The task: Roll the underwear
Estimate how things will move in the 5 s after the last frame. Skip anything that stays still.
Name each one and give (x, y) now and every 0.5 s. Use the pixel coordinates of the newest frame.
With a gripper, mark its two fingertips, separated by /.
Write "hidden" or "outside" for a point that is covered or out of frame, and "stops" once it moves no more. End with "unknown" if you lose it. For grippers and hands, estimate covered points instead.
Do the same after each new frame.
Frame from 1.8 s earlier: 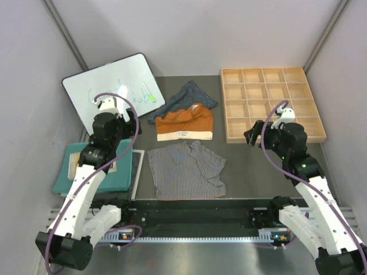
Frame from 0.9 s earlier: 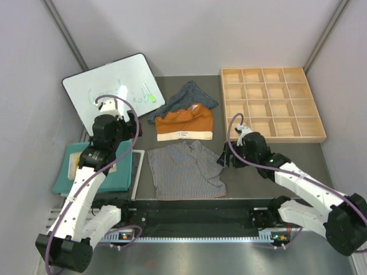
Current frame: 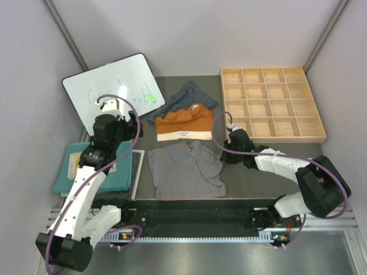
grey striped underwear: (186, 171) (188, 169) (188, 169) (188, 169) (188, 169) (188, 169) (188, 169) (188, 169) (193, 169) stops
robot's left gripper: (121, 128)/(141, 124) (121, 128)/(141, 124) (124, 132)/(142, 127) (133, 151)/(146, 145) (140, 153)/(150, 149) (146, 151)/(154, 148) (146, 151)/(154, 148) (146, 151)/(154, 148) (147, 154)/(156, 151) (146, 159)/(154, 156) (151, 159)/(151, 159)
robot's right gripper: (221, 159)/(221, 159) (223, 142)/(223, 142) (217, 140)/(229, 139) (219, 173)/(228, 173) (206, 179)/(213, 178) (186, 183)/(193, 180) (212, 179)/(220, 178) (222, 183)/(227, 183) (233, 179)/(233, 179) (231, 179)/(237, 179) (182, 184)/(188, 182)

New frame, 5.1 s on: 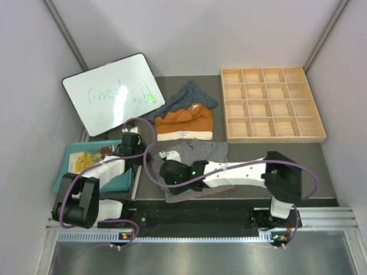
grey striped underwear: (194, 169) (193, 170) (193, 170) (198, 169) (202, 167) (207, 166) (210, 165) (213, 165) (214, 165) (213, 166) (211, 167)
robot's left gripper: (152, 159)/(152, 159) (152, 159)/(152, 159) (152, 160)/(152, 160) (152, 159)/(152, 159) (176, 146)/(176, 146) (198, 137)/(198, 137) (211, 137)/(211, 137) (219, 135)/(219, 135) (215, 136)/(224, 136) (203, 129)/(218, 130) (172, 136)/(186, 135)
robot's right gripper: (170, 191)/(175, 188) (162, 199)/(168, 196) (166, 199)/(169, 197) (174, 197)/(174, 197) (198, 187)/(198, 187) (218, 181)/(218, 181) (228, 184)/(228, 184) (233, 185)/(233, 185) (232, 182)/(240, 182) (232, 182)/(241, 182) (232, 186)/(232, 186)

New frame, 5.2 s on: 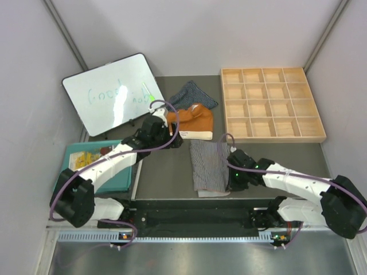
robot's left gripper: (169, 142)/(182, 141) (170, 163)/(181, 162) (176, 169)/(186, 167) (182, 174)/(191, 173) (187, 181)/(193, 180) (190, 188)/(190, 187) (184, 184)/(192, 183) (194, 174)/(202, 174) (195, 178)/(202, 178) (192, 175)/(200, 175) (184, 184)/(192, 184)
robot's right gripper: (228, 190)/(228, 190) (217, 194)/(221, 194) (223, 172)/(234, 174) (223, 164)/(232, 166) (220, 161)/(228, 162) (222, 160)/(222, 160) (219, 161)/(226, 163) (223, 185)/(229, 187) (220, 190)/(225, 192) (224, 193)/(224, 193) (225, 191)/(225, 191)

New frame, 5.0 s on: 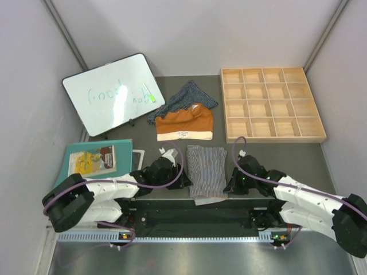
grey striped underwear: (207, 174) (203, 173) (199, 172) stops
robot's left gripper: (185, 184)/(192, 183) (190, 186)/(191, 186) (190, 186)/(190, 186) (189, 185)/(190, 185) (183, 180)/(188, 180) (182, 182)/(191, 181) (185, 182)/(192, 181) (187, 182)/(194, 182) (189, 183)/(195, 183) (193, 184)/(195, 183) (194, 183)/(194, 183)
robot's right gripper: (225, 191)/(225, 191) (218, 183)/(218, 183) (196, 184)/(196, 184) (190, 188)/(190, 188) (186, 186)/(197, 184) (204, 166)/(213, 166) (194, 152)/(202, 152) (197, 153)/(203, 153) (198, 153)/(200, 152) (198, 154)/(199, 154) (197, 149)/(197, 149)

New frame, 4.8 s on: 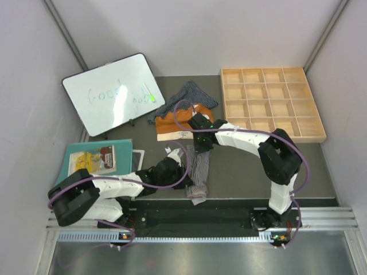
grey striped underwear: (197, 173) (195, 173) (194, 173) (193, 173) (193, 173) (193, 174) (193, 174) (192, 173) (189, 175) (188, 180) (187, 182)
robot's left gripper: (194, 184)/(194, 184) (193, 183)/(193, 183) (190, 185)/(190, 185) (181, 186)/(189, 185) (178, 188)/(187, 186) (179, 189)/(188, 186) (185, 189)/(191, 187) (190, 190)/(190, 190) (184, 186)/(184, 186) (180, 192)/(180, 192) (178, 193)/(178, 193)
robot's right gripper: (198, 152)/(198, 152) (194, 148)/(194, 148) (186, 152)/(186, 152) (176, 155)/(187, 152) (202, 177)/(204, 176) (196, 190)/(197, 190) (195, 191)/(196, 191) (193, 190)/(198, 189) (186, 200)/(195, 187) (184, 205)/(190, 188) (179, 210)/(184, 192)

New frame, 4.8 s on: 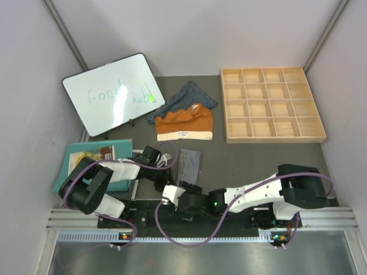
grey striped underwear: (187, 182) (186, 183) (185, 183) (185, 182) (188, 175) (189, 170) (188, 170) (189, 167) (190, 166) stops
robot's left gripper: (179, 193)/(179, 193) (178, 193)/(178, 193) (177, 194)/(177, 194) (177, 195)/(177, 195) (176, 189)/(177, 188) (171, 179)/(176, 178) (169, 176)/(174, 175) (172, 172)/(177, 173) (175, 174)/(180, 174) (179, 177)/(184, 178) (180, 171)/(185, 171)
robot's right gripper: (181, 208)/(186, 190) (180, 210)/(184, 192) (179, 208)/(180, 199) (179, 207)/(179, 202) (180, 194)/(180, 193) (185, 183)/(185, 183) (185, 185)/(185, 185) (186, 180)/(186, 180) (189, 174)/(189, 174) (191, 173)/(191, 173) (188, 170)/(194, 169)

